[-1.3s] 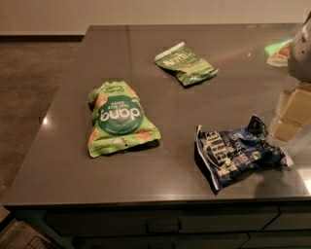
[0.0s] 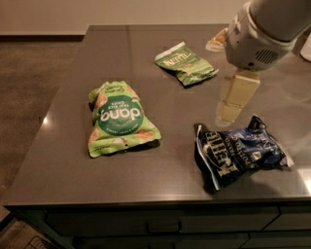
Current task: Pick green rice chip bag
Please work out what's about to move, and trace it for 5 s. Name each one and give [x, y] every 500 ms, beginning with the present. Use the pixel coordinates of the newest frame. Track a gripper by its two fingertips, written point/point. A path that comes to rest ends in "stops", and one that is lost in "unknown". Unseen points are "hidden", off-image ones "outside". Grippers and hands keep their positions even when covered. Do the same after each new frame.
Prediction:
robot gripper: [207, 48]/[222, 125] [173, 48]/[200, 118] [147, 46]/[186, 109] [126, 49]/[178, 104] [110, 64]/[173, 106] [99, 74]/[170, 108] [97, 77]/[168, 107] [94, 83]/[166, 105] [87, 92]/[160, 103] [83, 100]/[154, 105] [88, 107]/[146, 108]

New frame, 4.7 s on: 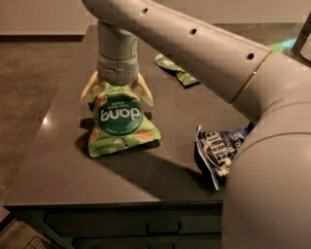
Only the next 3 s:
green Dang rice chip bag: [120, 120] [119, 119] [116, 116] [106, 109] [96, 102] [83, 88] [75, 77]
robot gripper: [82, 103]/[152, 106] [91, 108]/[143, 108] [97, 110]/[133, 108] [88, 100]/[122, 100] [79, 90]/[112, 91] [66, 75]/[102, 77] [59, 63]/[96, 67]

